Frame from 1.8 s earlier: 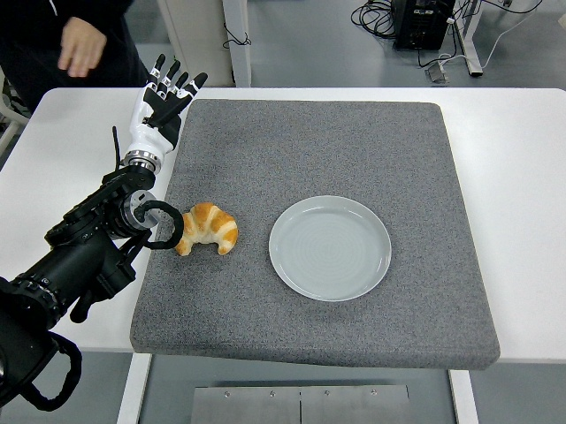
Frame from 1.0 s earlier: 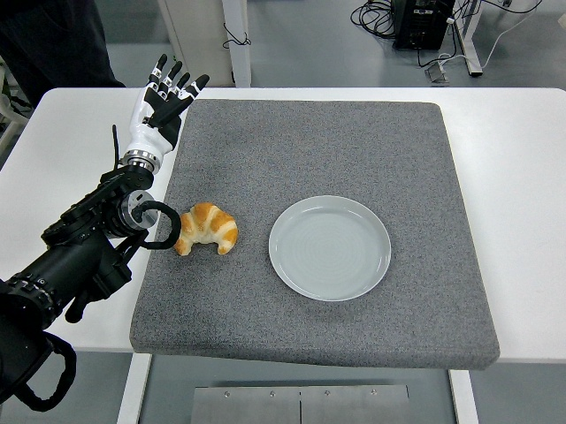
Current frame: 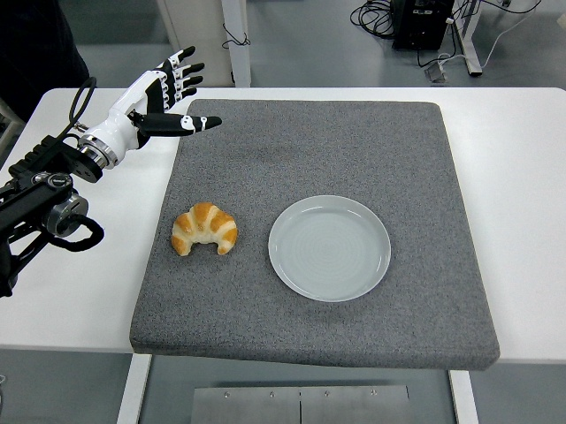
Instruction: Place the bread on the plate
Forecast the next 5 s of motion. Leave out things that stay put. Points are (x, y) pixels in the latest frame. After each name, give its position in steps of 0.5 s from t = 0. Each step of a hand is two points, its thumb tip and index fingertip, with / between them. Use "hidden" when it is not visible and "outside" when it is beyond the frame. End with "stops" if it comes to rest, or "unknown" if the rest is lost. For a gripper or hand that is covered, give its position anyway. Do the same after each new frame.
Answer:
golden croissant: (205, 228) (205, 228) (205, 228) (205, 228) (205, 228) (205, 228) (205, 229) (209, 224) (209, 187) (208, 138) (227, 113)
white and black robot hand: (220, 121)/(194, 49) (206, 171)/(209, 87) (202, 209)/(230, 128) (199, 228)/(234, 152) (196, 243)/(238, 171) (202, 252)/(243, 182) (211, 249)/(239, 206) (214, 241)/(240, 211) (215, 203)/(240, 173) (215, 156)/(239, 121) (235, 132)/(261, 95)

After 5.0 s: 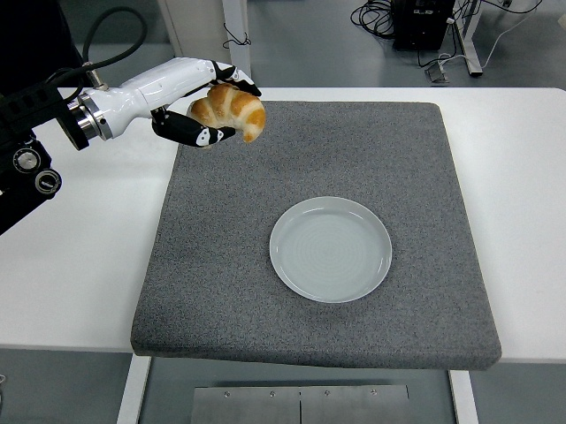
golden croissant: (227, 113) (271, 113) (314, 122) (358, 156) (344, 194) (331, 227) (321, 239) (318, 245) (320, 248) (320, 245) (320, 243)
white and black robot hand: (235, 132)/(261, 95) (276, 133)/(305, 96) (318, 142)/(353, 107) (360, 175)/(400, 143) (346, 209)/(383, 182) (333, 239)/(368, 216) (324, 250)/(357, 228) (321, 256)/(352, 234) (324, 259)/(356, 233) (322, 269)/(365, 215) (333, 245)/(368, 163)

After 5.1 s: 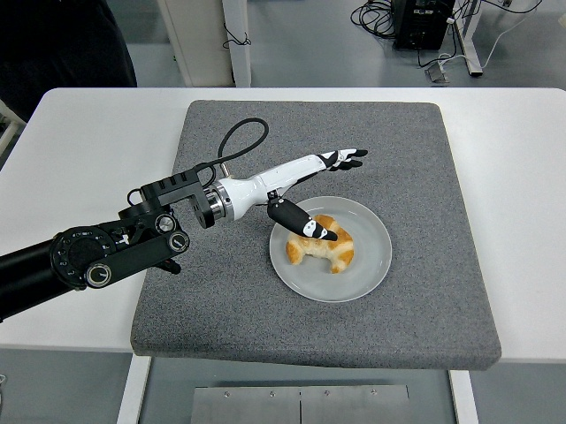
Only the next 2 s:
white and black robot hand: (336, 238)/(367, 152) (330, 152)/(320, 63) (286, 104)/(244, 48) (256, 86)/(209, 48) (228, 84)/(186, 57)

